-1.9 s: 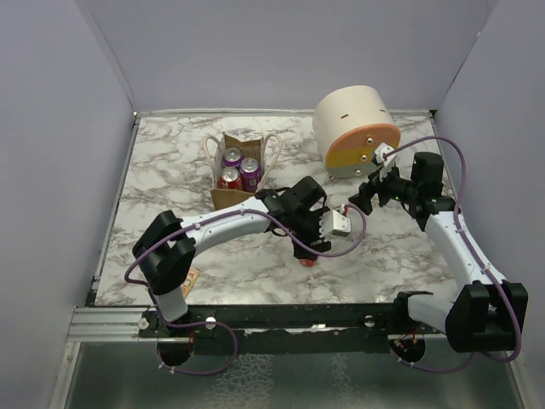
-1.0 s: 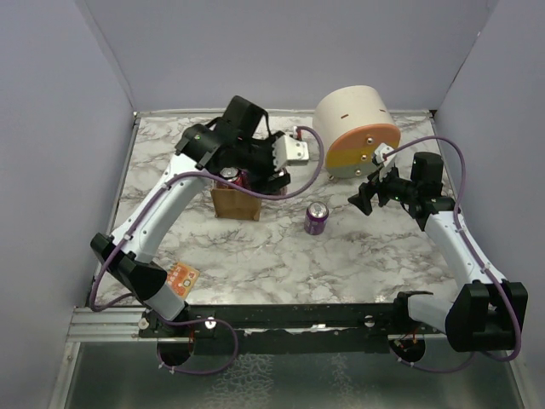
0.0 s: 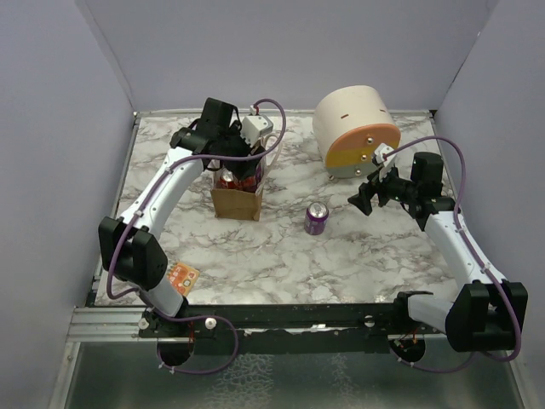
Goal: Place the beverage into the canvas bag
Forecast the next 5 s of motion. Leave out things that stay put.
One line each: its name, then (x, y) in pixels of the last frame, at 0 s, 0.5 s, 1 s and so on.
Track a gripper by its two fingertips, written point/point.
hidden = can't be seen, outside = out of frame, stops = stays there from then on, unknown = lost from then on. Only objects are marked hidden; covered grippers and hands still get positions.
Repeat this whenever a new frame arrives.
red soda can: (245, 173) (245, 179) (242, 182) (238, 185) (236, 186) stops
robot's left gripper: (241, 157)/(255, 172) (241, 168)/(254, 183) (235, 175)/(249, 189) (227, 179)/(241, 192) (225, 179)/(240, 192) (225, 179)/(239, 191) (225, 179)/(239, 192) (224, 180)/(238, 192) stops
robot's right gripper: (349, 198)/(367, 177) (349, 198)/(367, 177) (346, 200)/(363, 178) (302, 212)/(307, 186) (254, 228)/(257, 211) (251, 209)/(258, 198) (248, 199)/(252, 191) (250, 197)/(251, 195) stops

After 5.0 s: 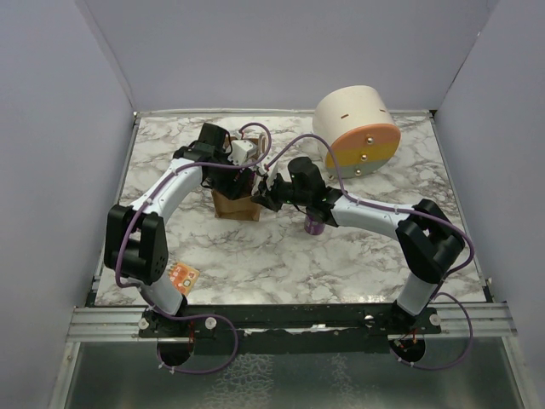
robot's left gripper: (223, 184)/(238, 196) (223, 185)/(238, 197) (221, 188)/(238, 201) (219, 185)/(239, 201) (219, 181)/(240, 198) (217, 173)/(238, 190) (215, 164)/(238, 182) (212, 148)/(236, 166) (227, 140)/(249, 162) (264, 140)/(278, 173) (305, 177)/(308, 212)
robot's right gripper: (251, 199)/(252, 197) (251, 199)/(252, 197) (250, 200)/(251, 198) (250, 200)/(251, 198) (250, 200)/(250, 198) (249, 200)/(250, 198) (249, 200)/(251, 198) (244, 207)/(252, 186) (271, 206)/(281, 180) (326, 202)/(339, 180) (353, 192)/(372, 171)

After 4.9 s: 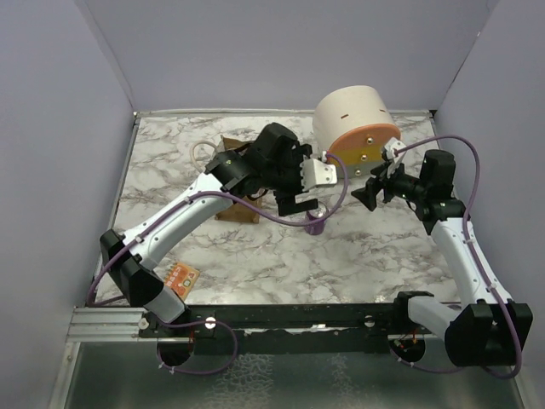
purple soda can: (316, 219) (316, 219) (316, 219) (316, 219) (316, 219) (316, 219) (310, 220) (291, 197) (247, 169) (231, 162) (240, 168)
robot's left gripper: (303, 174)/(306, 209) (318, 193)/(316, 226) (315, 196)/(317, 227) (311, 198)/(317, 226) (314, 204)/(321, 229) (316, 208)/(323, 225) (311, 208)/(315, 227) (303, 187)/(304, 210) (228, 146)/(239, 168) (223, 145)/(237, 161) (233, 153)/(246, 168)
robot's right gripper: (352, 192)/(371, 171) (359, 190)/(381, 171) (363, 187)/(387, 168) stops

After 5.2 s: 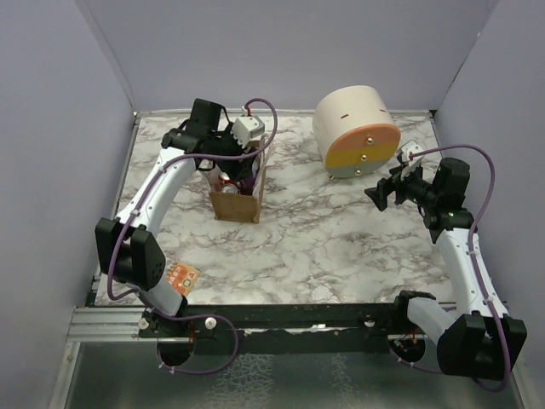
purple soda can: (244, 171) (246, 175) (249, 179) (249, 181) (249, 183) (248, 185) stops
robot's left gripper: (239, 159)/(251, 174) (243, 165)/(254, 180) (247, 170)/(257, 185) (247, 173)/(257, 187) (245, 175)/(256, 190) (246, 178)/(256, 192) (246, 179)/(256, 193) (246, 180)/(256, 194) (246, 179)/(257, 196) (245, 177)/(258, 196) (244, 175)/(257, 195)

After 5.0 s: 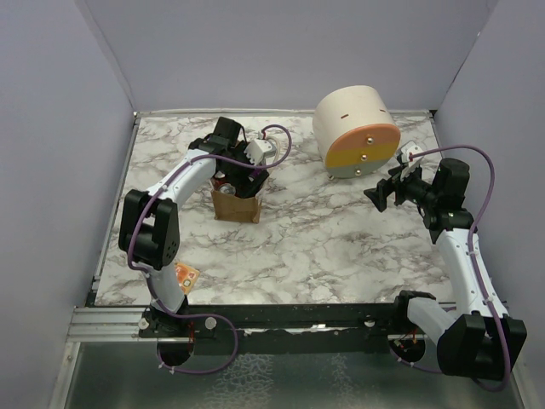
robot's left gripper: (244, 175)/(257, 195) (243, 173)/(257, 194) (243, 168)/(258, 189) (241, 153)/(258, 176) (229, 143)/(251, 165) (211, 137)/(237, 156) (179, 132)/(213, 142) (149, 151)/(186, 151) (150, 154)/(186, 155) (149, 144)/(186, 148) (154, 155)/(191, 159)
robot's right gripper: (365, 190)/(388, 171) (365, 190)/(388, 171) (365, 190)/(388, 171) (365, 190)/(388, 171) (369, 189)/(395, 171) (388, 177)/(420, 166) (398, 163)/(432, 158) (399, 158)/(434, 153) (400, 156)/(435, 152) (400, 153)/(437, 146) (398, 170)/(435, 162)

